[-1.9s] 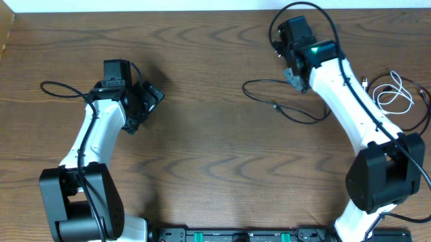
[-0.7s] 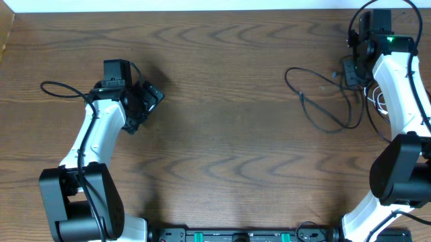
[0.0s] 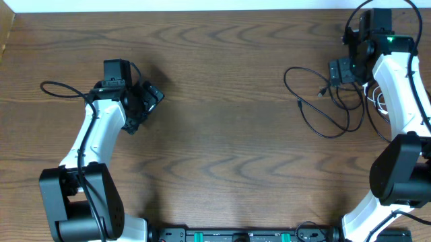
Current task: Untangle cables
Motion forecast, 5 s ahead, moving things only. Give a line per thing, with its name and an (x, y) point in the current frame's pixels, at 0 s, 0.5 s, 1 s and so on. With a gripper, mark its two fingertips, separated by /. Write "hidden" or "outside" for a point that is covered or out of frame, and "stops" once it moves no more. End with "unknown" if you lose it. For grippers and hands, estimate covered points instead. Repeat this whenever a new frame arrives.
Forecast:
robot's right gripper: (333, 77)/(369, 71) (329, 76)/(364, 71) (329, 76)/(363, 71) (329, 76)/(364, 71) (366, 54)/(418, 47) (406, 83)/outside (365, 124)/(421, 118) (337, 169)/(381, 162) (334, 170)/(376, 163) (336, 168)/(380, 162) (337, 137)/(383, 134)

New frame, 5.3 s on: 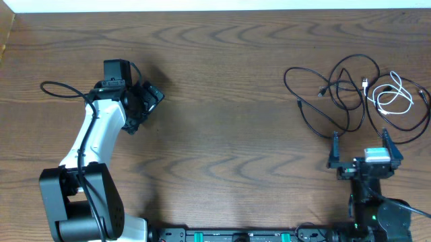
robot's left gripper: (139, 122)/(159, 98) (139, 122)/(159, 98) (139, 122)/(159, 98) (139, 122)/(159, 98) (139, 122)/(159, 98) (139, 122)/(159, 98) (139, 122)/(159, 98) (139, 122)/(159, 98) (123, 129)/(145, 104) (123, 148)/(143, 126) (126, 158)/(146, 137)
robot's right gripper: (334, 132)/(379, 129) (325, 135)/(367, 132) (334, 126)/(380, 124) (322, 136)/(362, 132) stops

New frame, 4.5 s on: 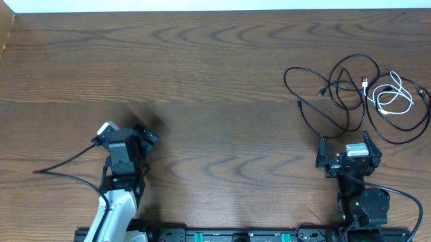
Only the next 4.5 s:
robot's left gripper: (123, 148)/(143, 126) (126, 158)/(146, 137) (126, 162)/(146, 141) (121, 155)/(146, 138) (113, 142)/(145, 134) stops

